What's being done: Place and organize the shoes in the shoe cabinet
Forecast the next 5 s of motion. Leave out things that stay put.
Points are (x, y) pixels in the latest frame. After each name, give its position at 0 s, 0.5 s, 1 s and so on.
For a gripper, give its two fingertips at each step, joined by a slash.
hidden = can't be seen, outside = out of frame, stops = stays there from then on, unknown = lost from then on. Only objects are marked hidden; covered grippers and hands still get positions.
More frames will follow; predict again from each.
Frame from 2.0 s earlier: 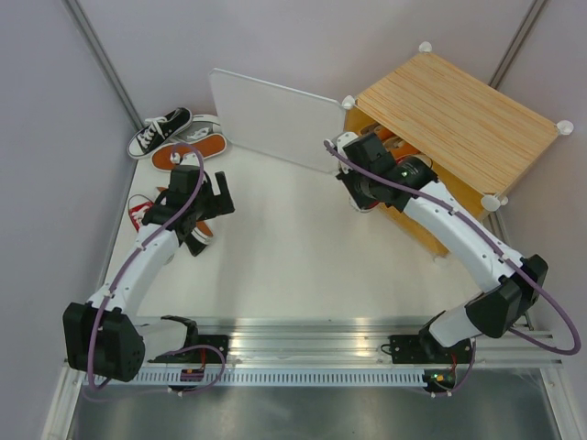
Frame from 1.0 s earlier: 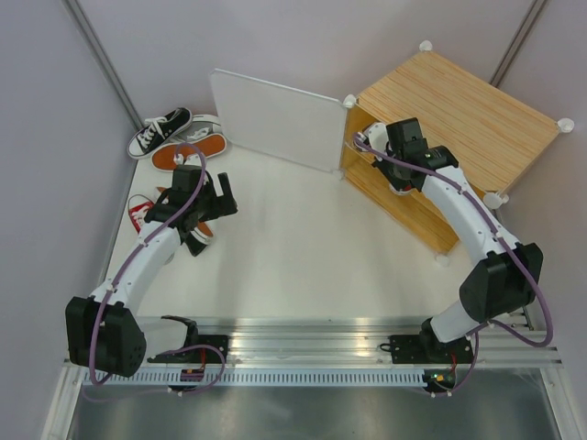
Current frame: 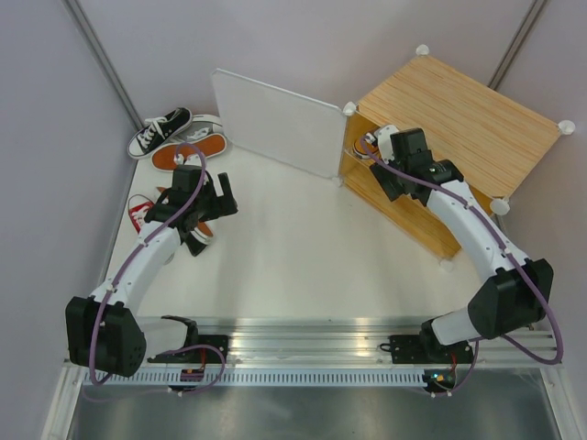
robot's right gripper: (393, 187)/(415, 173) (381, 191)/(406, 177) (373, 192)/(397, 173) (376, 194)/(395, 171) (384, 193)/(400, 167) (358, 204)/(374, 177) (369, 196)/(401, 196) (390, 185)/(409, 196) (408, 177)/(419, 186) (420, 181)/(420, 181) (424, 182)/(424, 182)

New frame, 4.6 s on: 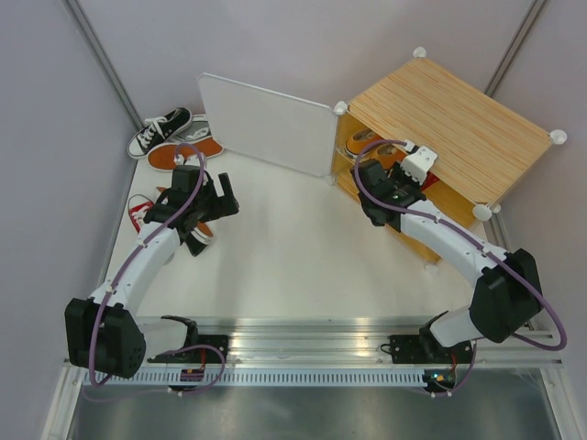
robot's right gripper: (422, 181)/(422, 181) (421, 181)/(424, 182) (415, 175)/(429, 185) (414, 183)/(428, 193) (422, 185)/(422, 185) (422, 177)/(422, 177) (419, 172)/(419, 172) (416, 166)/(419, 169) (394, 160)/(417, 177) (388, 170)/(415, 185) (383, 174)/(414, 183)

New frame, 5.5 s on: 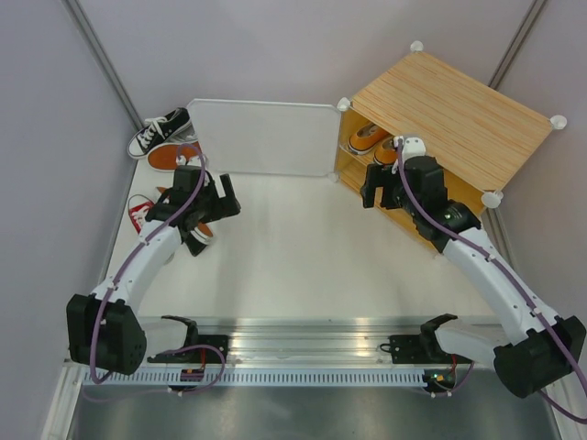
red sneaker: (151, 229) (151, 229) (151, 229) (153, 228) (154, 226) (158, 212) (178, 183) (237, 181) (307, 221) (335, 249) (334, 247)
white cabinet door: (265, 137) (265, 139) (264, 142) (264, 143) (263, 145) (263, 147) (263, 149) (264, 153) (264, 157) stops
robot's left gripper: (210, 213)/(238, 206) (190, 220)/(217, 205) (138, 245)/(157, 221) (142, 241)/(158, 219) (149, 234)/(149, 234) (145, 216)/(145, 216) (163, 184)/(163, 184) (227, 180)/(227, 180) (305, 228)/(305, 228) (323, 235)/(343, 242) (277, 197)/(302, 198)
robot's right gripper: (362, 189)/(393, 186) (343, 209)/(366, 194) (328, 219)/(347, 202) (325, 222)/(344, 205) (325, 222)/(344, 205) (324, 221)/(344, 204) (324, 219)/(343, 202) (325, 211)/(345, 194) (337, 214)/(360, 199) (344, 224)/(369, 210) (327, 245)/(348, 229)

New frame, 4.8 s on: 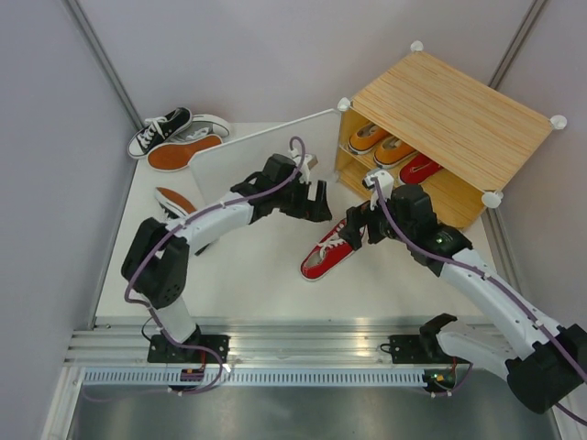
red sneaker: (334, 247) (334, 247) (334, 247) (334, 247) (338, 249) (346, 233) (374, 221) (391, 221) (399, 215) (415, 205) (438, 194)
white cabinet door: (267, 163) (266, 142) (267, 132) (266, 134) (266, 134) (265, 136) (267, 140) (268, 145) (269, 145) (270, 140) (270, 140)
robot's left gripper: (307, 211)/(330, 217) (247, 203)/(272, 198) (235, 204)/(261, 198) (235, 204)/(261, 198) (234, 204)/(261, 198) (233, 204)/(260, 198) (233, 205)/(259, 198) (232, 204)/(258, 197) (234, 196)/(259, 185) (230, 179)/(255, 166) (231, 178)/(255, 165)
robot's right gripper: (339, 233)/(362, 218) (309, 259)/(330, 244) (292, 269)/(305, 259) (294, 274)/(305, 267) (307, 270)/(307, 270) (310, 257)/(310, 257) (351, 240)/(351, 240) (361, 238)/(361, 238) (364, 226)/(364, 226) (375, 213)/(375, 213) (405, 200)/(405, 200)

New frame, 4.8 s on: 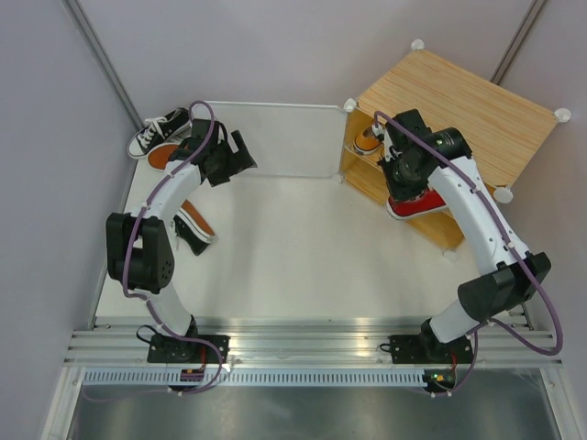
red sneaker: (435, 196) (445, 190) (446, 190) (447, 191) (447, 191) (447, 191) (447, 191) (448, 191) (453, 192) (460, 192) (465, 188)
robot's right gripper: (396, 202)/(396, 202) (412, 199)/(412, 199) (414, 203)/(433, 191) (409, 177)/(437, 170) (401, 194)/(430, 200) (408, 190)/(435, 204) (414, 187)/(438, 202) (422, 192)/(433, 200) (437, 195)/(437, 195) (452, 192)/(452, 192) (457, 186)/(457, 186)

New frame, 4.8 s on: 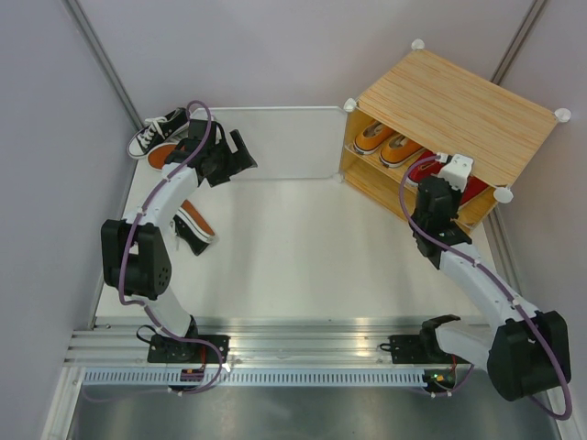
black sneaker: (186, 220) (186, 220) (186, 220) (186, 220) (186, 220) (186, 220) (186, 220) (186, 220) (190, 220) (222, 221) (242, 221)
white cabinet door: (269, 143) (269, 143) (269, 143) (269, 143) (269, 143) (271, 137) (274, 131) (273, 132) (272, 134) stops
robot's left gripper: (231, 178)/(255, 165) (230, 178)/(255, 165) (230, 177)/(255, 164) (230, 177)/(255, 163) (230, 176)/(254, 163) (230, 157)/(253, 143) (217, 153)/(243, 142) (177, 206)/(201, 186) (187, 231)/(205, 214) (223, 226)/(231, 224) (271, 233)/(289, 238)
robot's right gripper: (456, 189)/(456, 189) (455, 185)/(455, 185) (439, 181)/(461, 189) (410, 183)/(435, 186) (374, 199)/(397, 192) (360, 215)/(378, 204) (352, 223)/(369, 210) (339, 240)/(353, 222) (335, 245)/(349, 227) (335, 241)/(351, 224) (336, 231)/(354, 214)

